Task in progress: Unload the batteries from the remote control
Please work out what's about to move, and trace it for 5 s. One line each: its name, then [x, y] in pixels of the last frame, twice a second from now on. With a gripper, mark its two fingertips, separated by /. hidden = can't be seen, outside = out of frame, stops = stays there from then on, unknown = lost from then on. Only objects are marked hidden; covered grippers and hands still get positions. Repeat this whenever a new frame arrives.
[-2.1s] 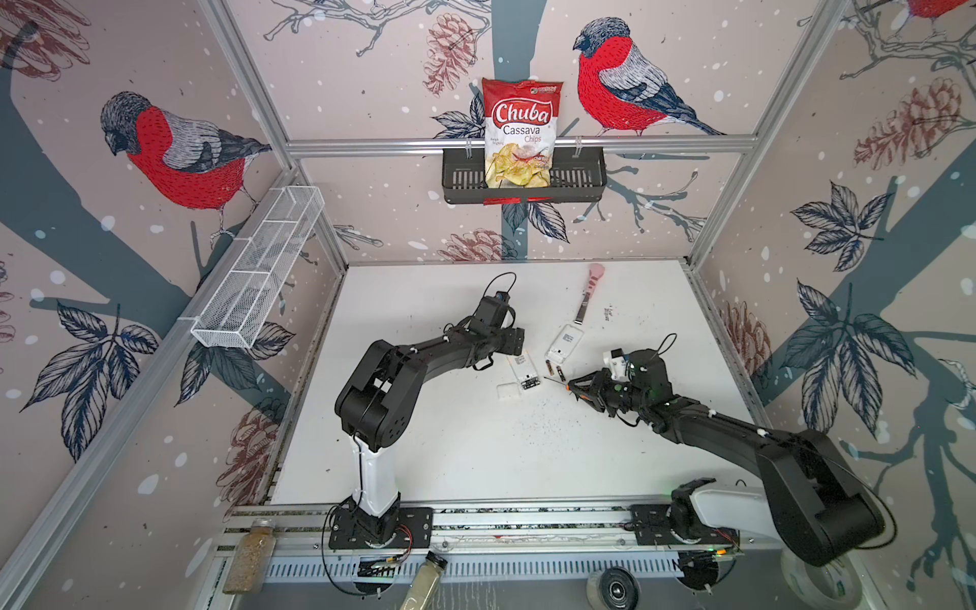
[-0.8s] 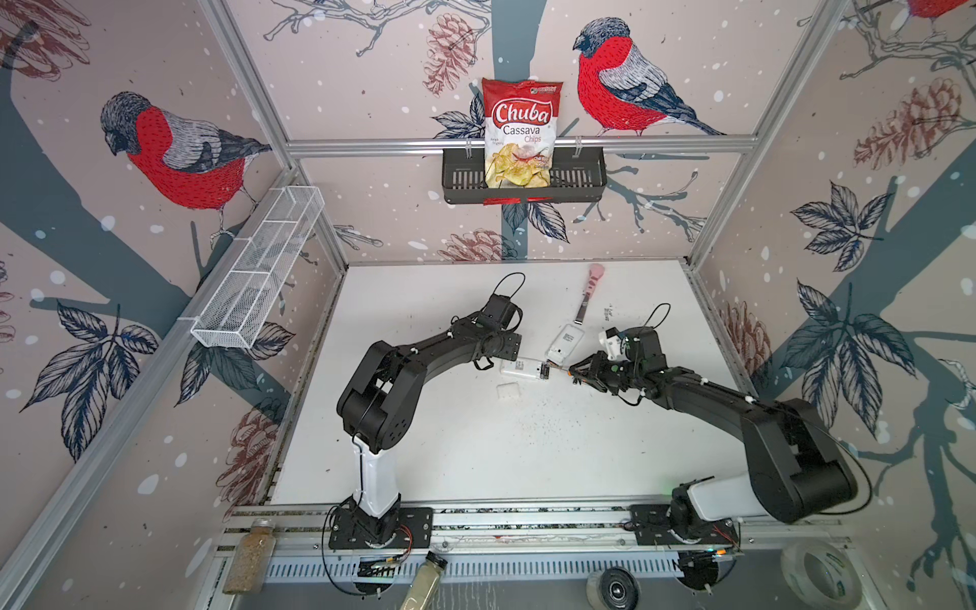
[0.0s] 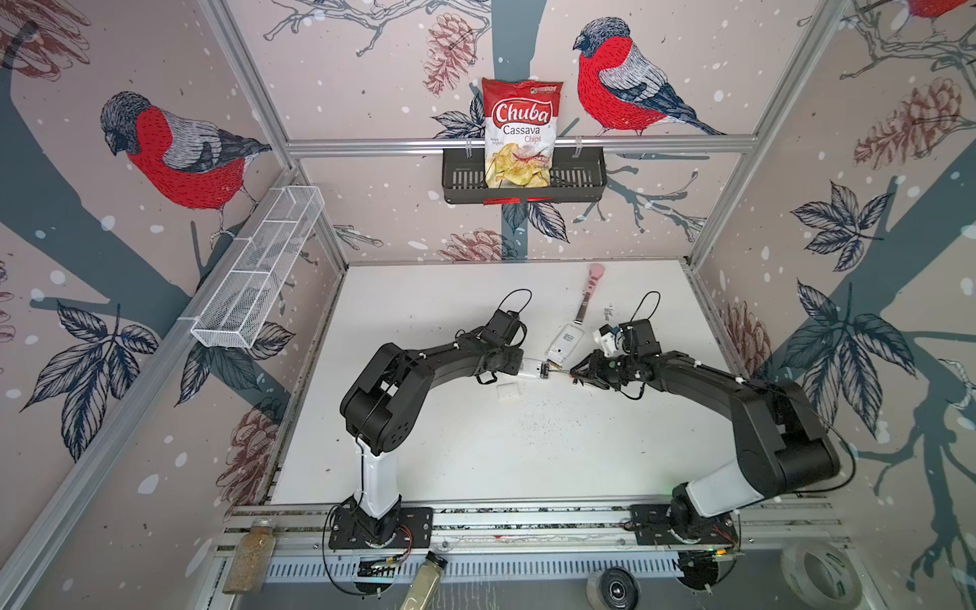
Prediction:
small black battery: [544, 369] [544, 370] [544, 370] [544, 371] [544, 371] [544, 371] [542, 374] [538, 379] [536, 383] stops
robot's right gripper: [571, 372]/[576, 376] [567, 371]/[573, 375] [566, 370]/[572, 373] [570, 371]/[575, 375] [567, 371]/[573, 374] [566, 370]/[572, 373] [560, 374]/[565, 376] [558, 379]/[563, 381] [555, 382]/[559, 384] [557, 386]/[562, 388] [552, 390]/[557, 392]

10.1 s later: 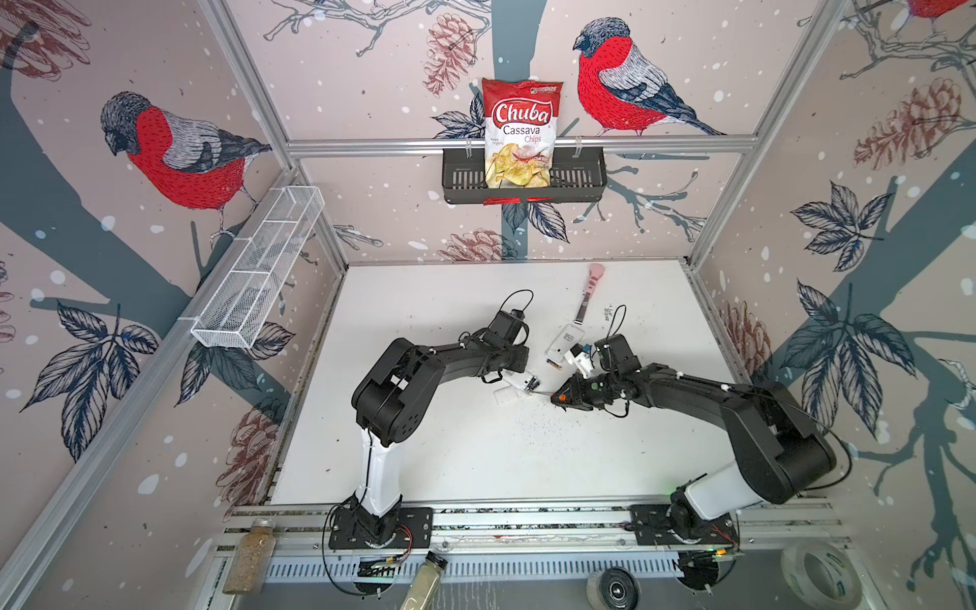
orange and black screwdriver: [555, 396] [556, 388] [561, 382] [568, 376] [580, 366] [593, 367] [602, 368] stops
small black battery: [532, 384] [531, 377] [538, 367] stops
white battery cover: hidden hidden hidden hidden [589, 383] [588, 383] [563, 383] [541, 400] stops
robot's left gripper: [516, 356]/[526, 359] [516, 356]/[525, 358] [514, 357]/[523, 360] [514, 357]/[523, 360] [508, 338]/[533, 343] [489, 347]/[522, 354] [485, 348]/[518, 354] [467, 326]/[502, 325] [399, 325]/[435, 321] [377, 347]/[413, 341] [372, 345]/[409, 338]
robot's right gripper: [551, 400]/[556, 402] [552, 390]/[556, 392] [557, 384]/[562, 386] [562, 381]/[566, 383] [574, 365]/[580, 368] [603, 358]/[610, 360] [596, 365]/[610, 368] [593, 345]/[617, 350] [627, 327]/[668, 336] [644, 342]/[685, 351] [659, 335]/[699, 348]

